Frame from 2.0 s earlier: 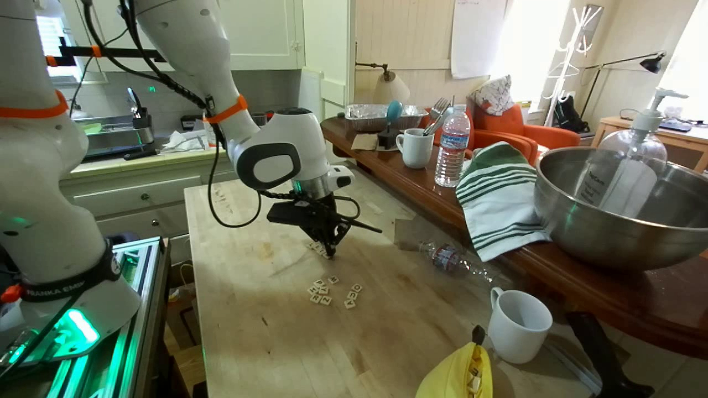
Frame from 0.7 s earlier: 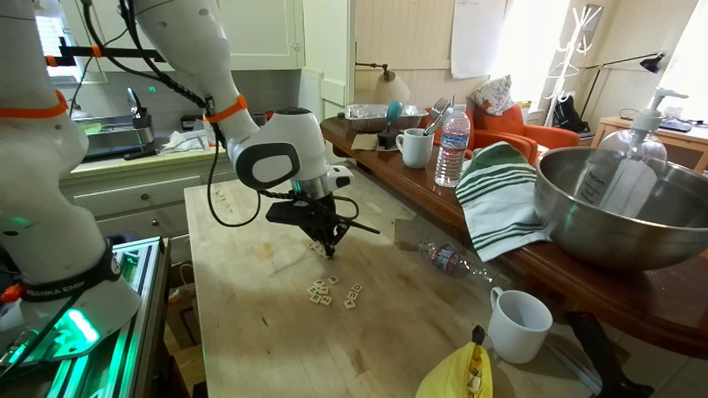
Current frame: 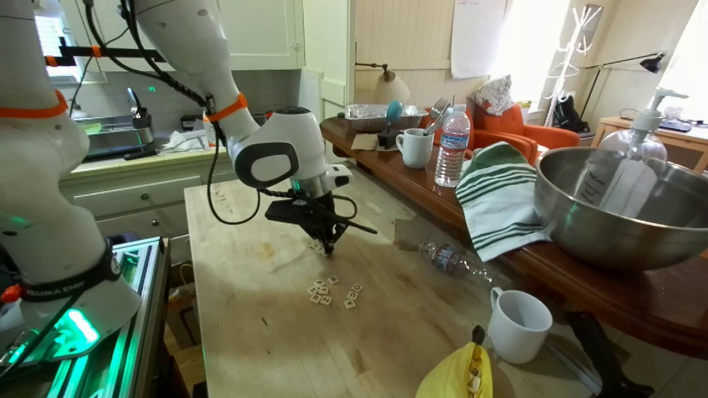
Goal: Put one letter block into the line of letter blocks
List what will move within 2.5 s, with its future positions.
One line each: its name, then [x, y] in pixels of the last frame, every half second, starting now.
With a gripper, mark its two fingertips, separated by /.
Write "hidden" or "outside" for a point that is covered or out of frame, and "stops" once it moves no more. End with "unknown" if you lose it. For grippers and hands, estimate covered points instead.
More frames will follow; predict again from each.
gripper: [330, 251]/[330, 251] [333, 247]/[333, 247] [325, 242]/[324, 242] [326, 236]/[309, 230] [329, 233]/[303, 222] [327, 233]/[303, 221]

